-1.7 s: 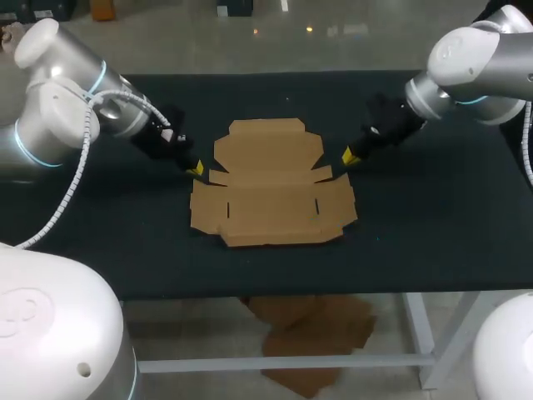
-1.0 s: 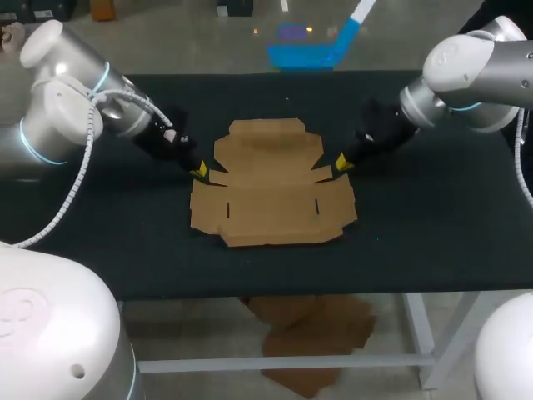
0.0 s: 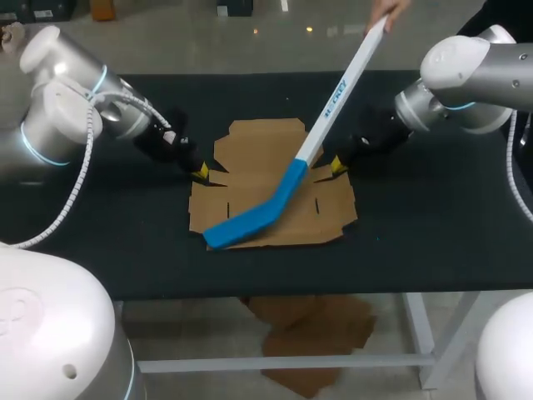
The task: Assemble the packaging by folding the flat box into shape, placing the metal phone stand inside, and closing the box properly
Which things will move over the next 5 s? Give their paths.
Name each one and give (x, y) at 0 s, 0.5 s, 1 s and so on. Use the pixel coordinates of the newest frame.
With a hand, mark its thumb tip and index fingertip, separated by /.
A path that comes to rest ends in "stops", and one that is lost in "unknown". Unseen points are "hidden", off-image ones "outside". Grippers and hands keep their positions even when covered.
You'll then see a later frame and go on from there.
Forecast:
blue and white hockey stick: (307, 148) (305, 149) (250, 3) (373, 54) (403, 68) (409, 72) (412, 75) hidden hidden hidden hidden
human hand: (387, 31)/(367, 32) (389, 32)/(369, 35) outside outside outside outside (458, 34)/(449, 29) (459, 32)/(451, 29) stops
robot's left gripper: (202, 172) (202, 173) (201, 175) (201, 176) (203, 177) (205, 176) (208, 174) (216, 171) (219, 171) (225, 171) (232, 173)
robot's right gripper: (337, 168) (337, 171) (336, 174) (337, 174) (336, 176) (334, 175) (330, 172) (326, 170) (321, 170) (315, 172) (311, 175)

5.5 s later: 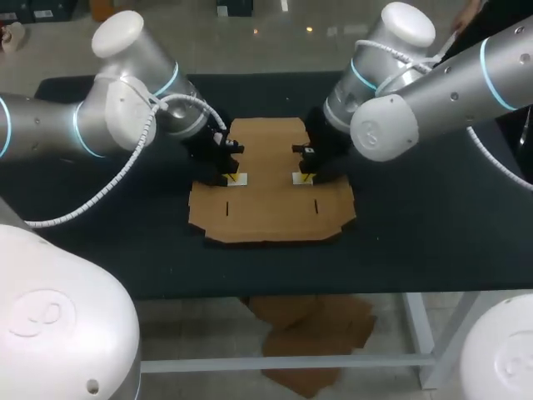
blue and white hockey stick: (421, 79) hidden (421, 77) (423, 75) (423, 75) (423, 77) (414, 77) (383, 69) (370, 60) hidden hidden
human hand: (461, 33)/(452, 32) (469, 21)/(462, 21) (460, 33)/(452, 31) (459, 35)/(451, 33) (459, 36)/(452, 33) (460, 35)/(452, 33) (460, 34)/(452, 32) (459, 32)/(453, 29) (460, 29)/(455, 25) (473, 13)/(465, 11) (481, 8)/(470, 8)
robot's left gripper: (233, 174) (217, 162) (207, 159) (198, 157) (185, 166) (178, 184) (179, 204) (184, 221) (186, 240) (187, 246) (192, 244)
robot's right gripper: (307, 175) (329, 165) (344, 159) (355, 153) (367, 153) (376, 167) (375, 186) (380, 206) (380, 224) (371, 237) (365, 239)

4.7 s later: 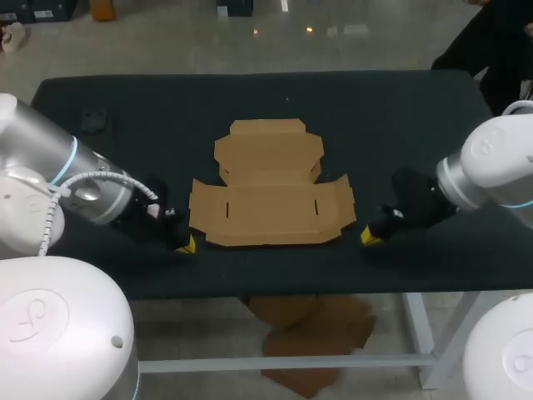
blue and white hockey stick: hidden hidden hidden (383, 65) (397, 71) (410, 76) (416, 78) stops
human hand: (481, 3)/(471, 3) (480, 11)/(470, 12) (479, 18)/(469, 22) (478, 26)/(468, 32) (479, 28)/(469, 34) (481, 29)/(471, 37) stops
robot's left gripper: (188, 246) (194, 243) (196, 240) (201, 240) (203, 240) (205, 241) (210, 236) (216, 233) (222, 231) (229, 234) (232, 236)
robot's right gripper: (369, 239) (361, 239) (352, 237) (347, 236) (345, 236) (343, 233) (339, 231) (335, 231) (330, 232) (327, 235) (319, 236)

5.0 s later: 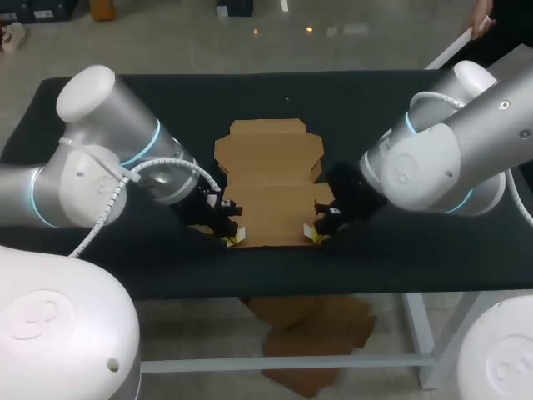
blue and white hockey stick: (417, 78) (419, 78) (418, 78) (409, 78) (401, 77) (394, 77) hidden hidden (479, 12) hidden hidden
human hand: (482, 30)/(472, 38) (482, 30)/(472, 38) (480, 30)/(470, 38) (471, 31)/(460, 35) (461, 32)/(450, 33) (454, 33)/(441, 31) outside outside outside outside outside
robot's left gripper: (232, 236) (237, 240) (237, 244) (238, 246) (238, 236) (228, 218) (211, 191) (196, 166) (179, 151) (169, 139) (176, 134)
robot's right gripper: (319, 236) (317, 239) (314, 241) (313, 242) (315, 234) (330, 212) (349, 184) (361, 158) (365, 141) (363, 136) (357, 135)

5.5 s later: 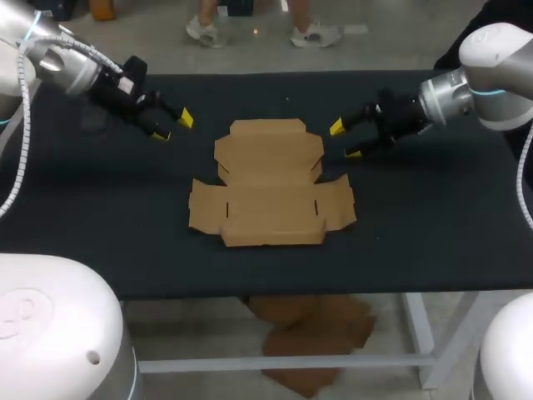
brown cardboard box blank: (271, 185) (271, 185) (271, 185) (271, 185) (271, 185) (270, 180) (270, 174) (267, 169) (266, 159) (265, 151) (262, 144)
robot's left gripper: (174, 127) (174, 123) (174, 124) (173, 124) (171, 125) (171, 129) (174, 129) (175, 128) (184, 115) (190, 108) (196, 107)
robot's right gripper: (343, 143) (333, 143) (329, 146) (320, 147) (312, 148) (309, 148) (312, 137) (312, 137) (310, 117) (313, 111) (310, 105)

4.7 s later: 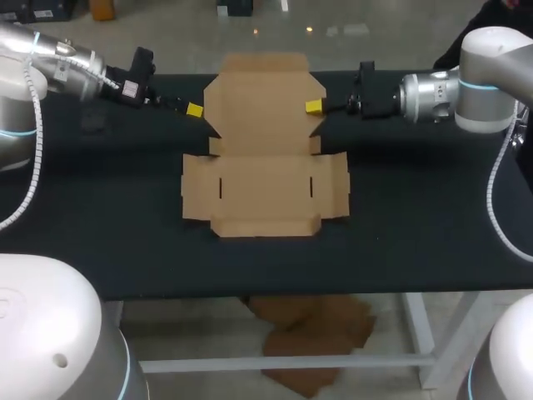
brown cardboard box blank: (265, 148) (261, 142) (257, 138) (255, 135) (255, 133) (256, 132) (256, 126) (261, 116) (265, 112) stops
robot's left gripper: (190, 108) (203, 108) (222, 103) (230, 101) (230, 100) (230, 100) (229, 93) (232, 84) (237, 81) stops
robot's right gripper: (312, 108) (308, 103) (307, 99) (304, 97) (304, 96) (306, 94) (327, 101) (345, 121) (350, 142) (348, 141) (333, 145)

